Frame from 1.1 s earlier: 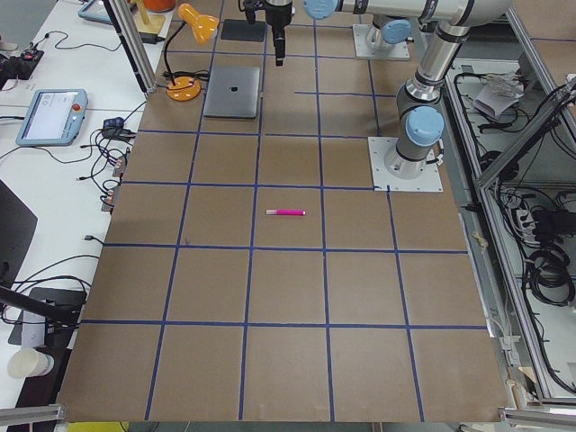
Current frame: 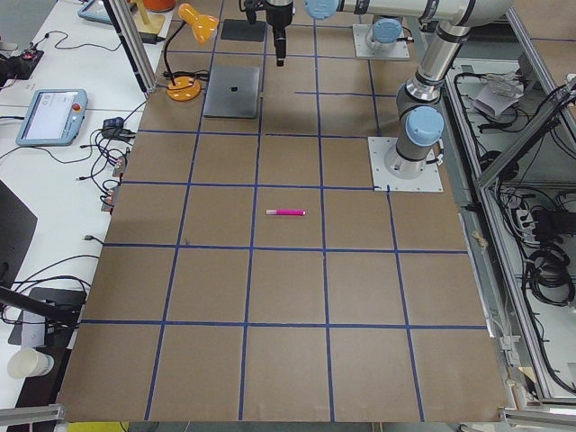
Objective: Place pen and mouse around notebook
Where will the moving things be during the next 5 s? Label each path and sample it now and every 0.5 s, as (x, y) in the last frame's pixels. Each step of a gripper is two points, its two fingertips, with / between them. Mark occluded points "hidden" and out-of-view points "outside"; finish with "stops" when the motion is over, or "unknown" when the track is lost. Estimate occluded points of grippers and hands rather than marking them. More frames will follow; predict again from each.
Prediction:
pink pen: (286, 212) (286, 212) (286, 212) (286, 212) (286, 212) (285, 210) (283, 202) (281, 189) (282, 150) (283, 110) (286, 94)
white computer mouse: hidden hidden (284, 10) (284, 10) (284, 10) (284, 10) hidden hidden hidden (242, 29) (242, 29)
right gripper: (280, 66)/(280, 59) (281, 122)/(281, 115) (281, 179)/(282, 170) (284, 213)/(285, 202) (286, 218)/(287, 210) (286, 212)/(286, 208) (284, 205)/(284, 200) (283, 192)/(283, 188) (284, 152)/(282, 149) (286, 112)/(282, 109) (288, 95)/(284, 93)
left gripper: outside outside (283, 10)/(283, 3) (283, 11)/(283, 4) (284, 13)/(284, 6) (284, 13)/(284, 6) outside outside outside (243, 31)/(243, 25) (245, 24)/(245, 17)

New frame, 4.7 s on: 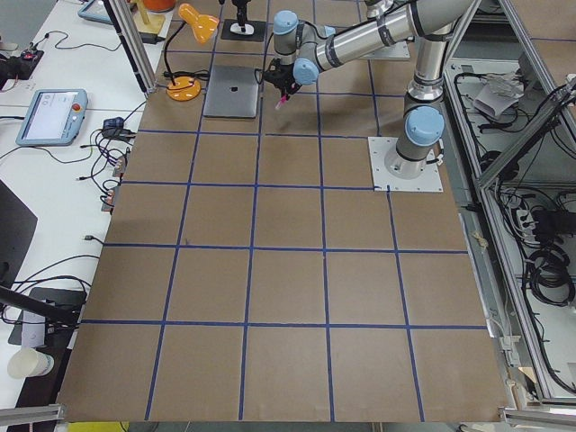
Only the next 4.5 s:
right gripper: (286, 99)/(282, 97) (289, 93)/(285, 92) (291, 87)/(288, 85) (291, 80)/(290, 75) (290, 73)/(292, 65) stops
left gripper: (243, 31)/(243, 25) (246, 21)/(246, 14) (248, 13)/(248, 6) outside outside outside outside outside outside outside

